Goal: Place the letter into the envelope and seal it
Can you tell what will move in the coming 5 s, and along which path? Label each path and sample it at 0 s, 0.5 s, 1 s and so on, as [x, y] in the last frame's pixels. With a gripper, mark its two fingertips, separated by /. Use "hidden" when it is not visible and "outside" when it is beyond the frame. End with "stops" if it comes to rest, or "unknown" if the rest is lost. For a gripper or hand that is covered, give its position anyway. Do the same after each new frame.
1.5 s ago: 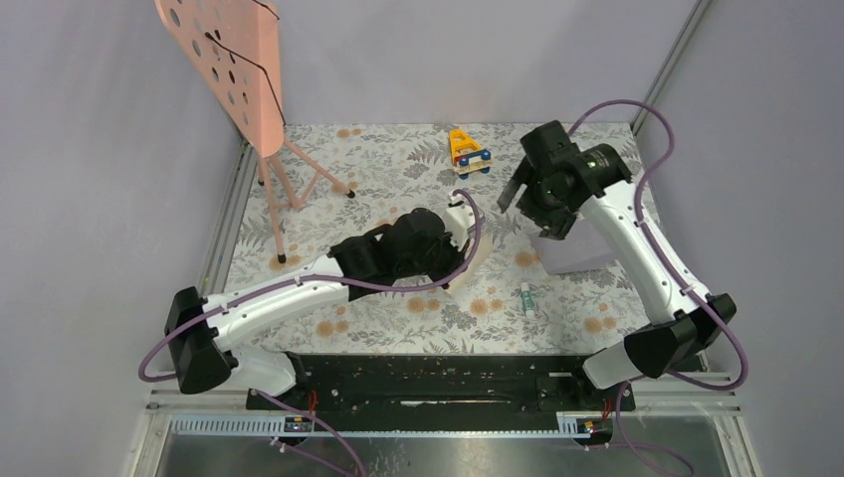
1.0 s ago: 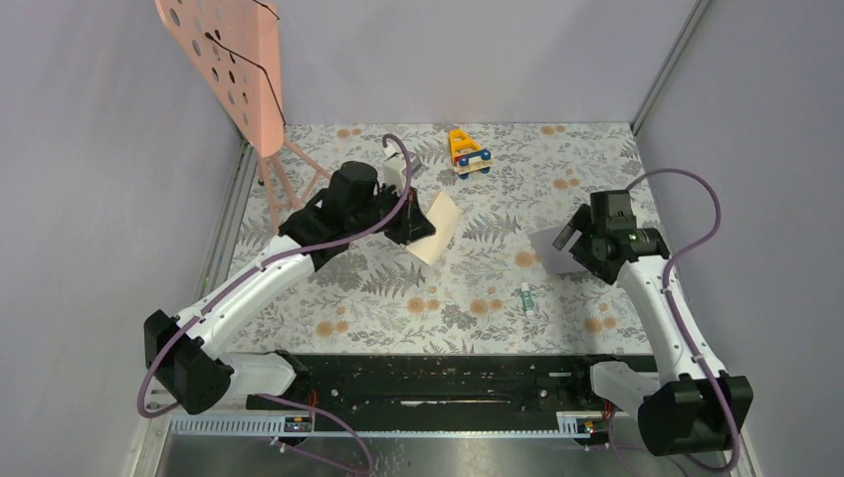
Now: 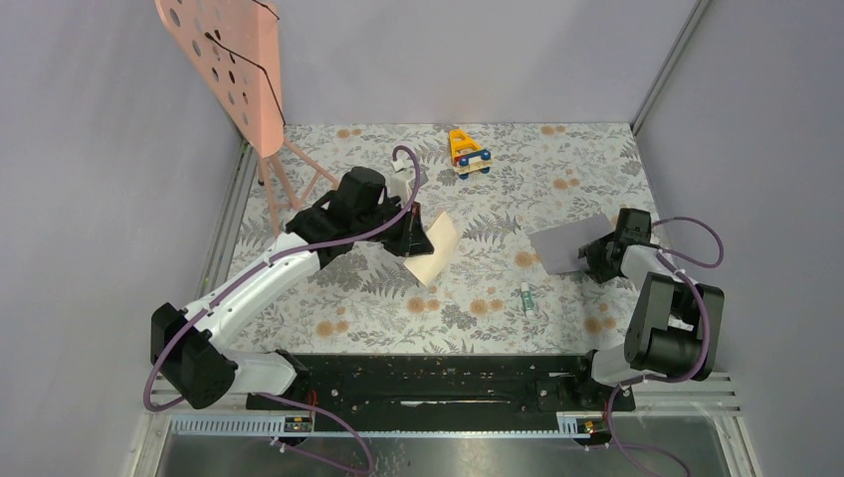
cream folded letter: [433, 249] [419, 240] [405, 231] [391, 223] [386, 221] [388, 225] [391, 228] [397, 232] [414, 239] [427, 246] [426, 253]
grey envelope: [574, 245] [545, 247] [516, 250] [487, 252] [485, 252] [502, 249] [485, 264] [471, 278] [469, 275] [465, 272] [458, 266]
robot's left gripper: [433, 248]/[434, 249] [431, 239]/[432, 239] [408, 206]/[409, 206] [385, 209]/[386, 209] [386, 223]/[387, 222] [387, 226]/[388, 225] [388, 227]/[389, 227] [396, 230]/[397, 230] [425, 240]/[426, 240] [425, 245]/[426, 244] [429, 250]/[430, 249]
robot's right gripper: [581, 257]/[590, 271] [596, 249]/[596, 249] [542, 203]/[542, 203] [488, 211]/[488, 211] [478, 235]/[478, 235] [506, 228]/[506, 228] [466, 250]/[466, 250] [454, 268]/[454, 268] [448, 262]/[448, 262] [456, 266]/[456, 266] [449, 257]/[449, 257]

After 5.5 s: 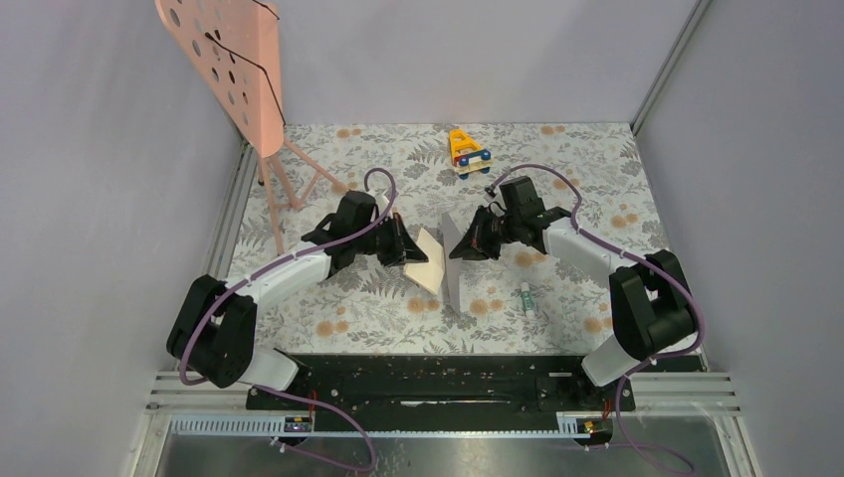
cream folded letter: [425, 261] [426, 257] [427, 254] [424, 257] [422, 260] [419, 263] [416, 267] [412, 266] [407, 263] [405, 268] [407, 276]
grey envelope: [452, 264] [459, 264] [465, 265] [461, 268] [455, 271] [451, 273] [446, 274] stops
robot's left gripper: [427, 259]/[428, 259] [428, 253]/[429, 253] [428, 253]/[428, 253] [427, 252]/[428, 252] [424, 258]/[424, 257] [418, 263]/[419, 262] [411, 267]/[412, 267] [411, 268]/[411, 268] [406, 265]/[407, 265] [400, 270]/[401, 270] [399, 278]/[400, 278]
robot's right gripper: [451, 256]/[451, 256] [453, 255]/[453, 255] [468, 258]/[468, 258] [469, 258]/[469, 258] [472, 265]/[472, 265] [470, 264]/[470, 264] [459, 265]/[465, 269] [461, 273]/[471, 279] [461, 281]/[471, 290] [456, 274]/[462, 284] [459, 269]/[464, 279]

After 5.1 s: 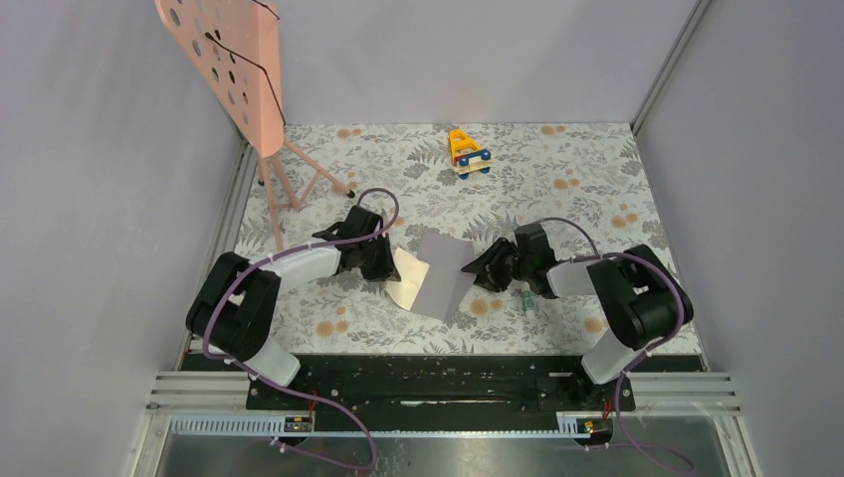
cream folded letter: [407, 278] [398, 263] [385, 253] [388, 253] [398, 258] [419, 248] [427, 244] [428, 252] [430, 262] stops
grey envelope: [442, 277] [443, 276] [449, 274] [445, 265] [434, 254] [442, 253] [452, 260] [458, 266] stops
robot's left gripper: [398, 278]/[399, 278] [398, 265]/[399, 265] [378, 251]/[379, 251] [387, 252]/[388, 252] [405, 261]/[406, 261] [428, 252]/[428, 252] [438, 236]/[438, 236] [430, 259]/[431, 259] [434, 271]/[435, 271] [430, 257]/[431, 257] [427, 257]/[428, 257]
robot's right gripper: [463, 269]/[470, 279] [460, 278]/[461, 278] [464, 272]/[464, 272] [461, 254]/[461, 254] [447, 240]/[447, 240] [444, 245]/[444, 245] [445, 243]/[445, 243] [460, 274]/[460, 274] [471, 277]/[471, 277] [474, 269]/[474, 269] [464, 261]/[464, 261]

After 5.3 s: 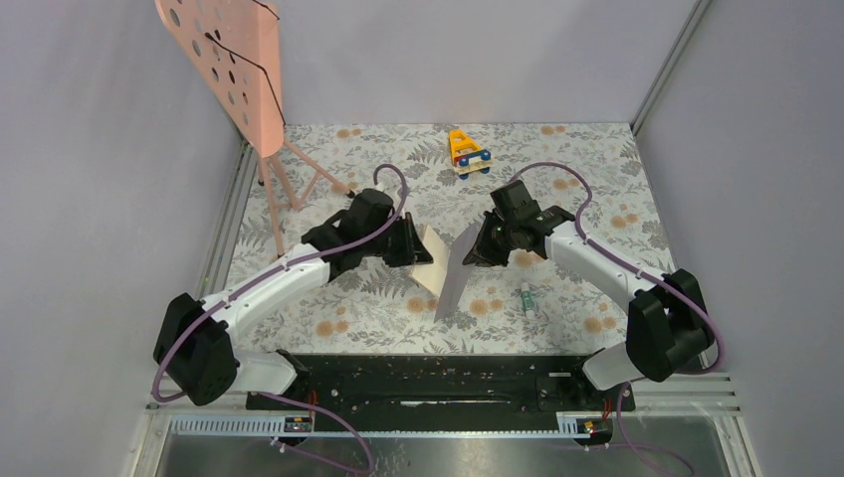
cream folded letter: [430, 261] [434, 261] [439, 261] [438, 259] [435, 257] [421, 253] [418, 258] [413, 265] [433, 263] [448, 262] [447, 259]
grey envelope: [456, 270] [456, 269] [455, 269] [455, 271] [455, 275] [459, 281] [459, 287] [479, 279] [478, 276] stops
robot's left gripper: [431, 259]/[432, 259] [444, 260]/[445, 260] [442, 261]/[443, 261] [443, 267]/[444, 267] [443, 264]/[444, 264] [416, 250]/[417, 250] [416, 260]/[417, 260] [413, 263]/[414, 263] [439, 246]/[439, 246] [448, 261]/[448, 262] [447, 255]/[447, 255]
robot's right gripper: [465, 262]/[465, 262] [460, 260]/[460, 260] [457, 259]/[457, 259] [456, 257]/[456, 257] [451, 259]/[451, 259] [465, 271]/[465, 271] [471, 277]/[471, 277] [483, 274]/[483, 274] [489, 266]/[489, 266] [481, 266]/[481, 266] [476, 266]/[476, 266]

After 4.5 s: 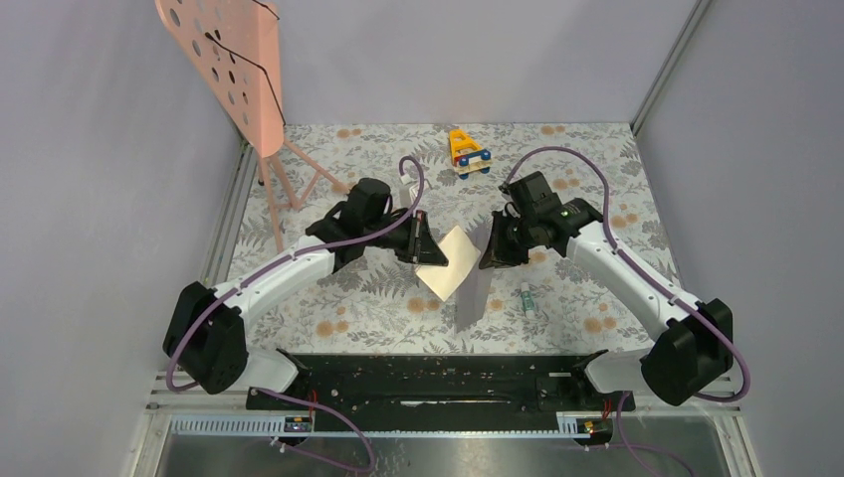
cream folded letter: [448, 262] [447, 259] [446, 257] [448, 260] [448, 265] [451, 263] [452, 262] [448, 258] [445, 261] [430, 265] [404, 273]
grey envelope: [475, 275] [473, 276] [470, 277] [468, 276] [466, 274] [465, 275] [461, 278] [452, 289] [446, 286] [451, 285] [458, 283]
robot's left gripper: [448, 261]/[448, 262] [447, 255]/[447, 255] [448, 255]/[449, 255] [456, 257]/[457, 257] [457, 262]/[457, 262] [462, 258]/[463, 258] [461, 261]/[462, 261] [457, 257]/[457, 257] [454, 260]/[455, 260] [421, 247]/[422, 246] [400, 257]/[418, 257]
robot's right gripper: [481, 266]/[481, 266] [476, 266]/[476, 266] [474, 266]/[474, 266] [468, 267]/[468, 267] [466, 267]/[466, 267] [463, 268]/[463, 268] [462, 270]/[462, 270] [456, 282]/[456, 282] [450, 277]/[450, 277] [451, 279]/[451, 279] [465, 275]/[465, 275]

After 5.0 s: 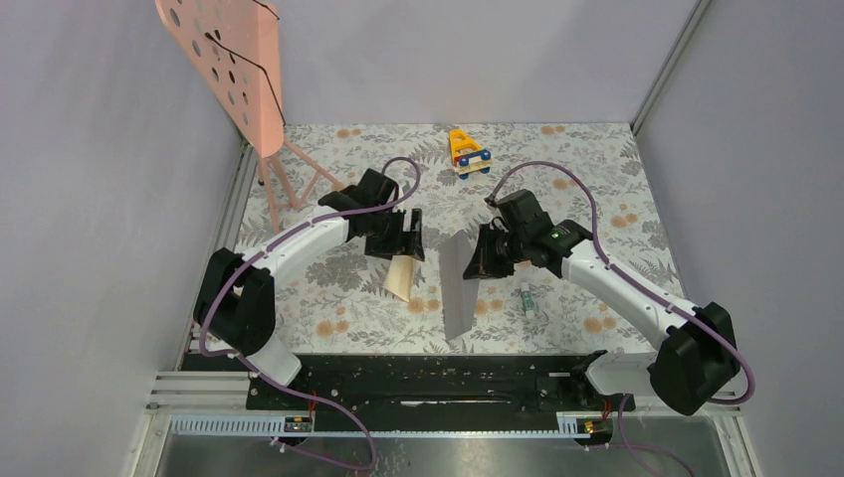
grey envelope: [459, 283] [460, 281] [460, 274] [459, 265] [442, 253] [442, 248] [443, 242] [443, 239] [436, 242] stops
robot's left gripper: [394, 258]/[424, 258] [387, 227]/[420, 228] [418, 238]/[446, 237] [426, 257]/[449, 254] [425, 249]/[434, 245] [426, 247]/[432, 242] [423, 247]/[428, 241] [425, 245]/[429, 239] [429, 238]/[429, 238] stops
robot's right gripper: [465, 275]/[465, 275] [466, 273]/[466, 273] [461, 271]/[461, 271] [459, 257]/[459, 257] [456, 244]/[456, 244] [456, 238]/[456, 238] [458, 236]/[458, 236] [457, 232]/[457, 232] [455, 244]/[458, 247] [450, 234]/[457, 241] [443, 234]/[450, 242]

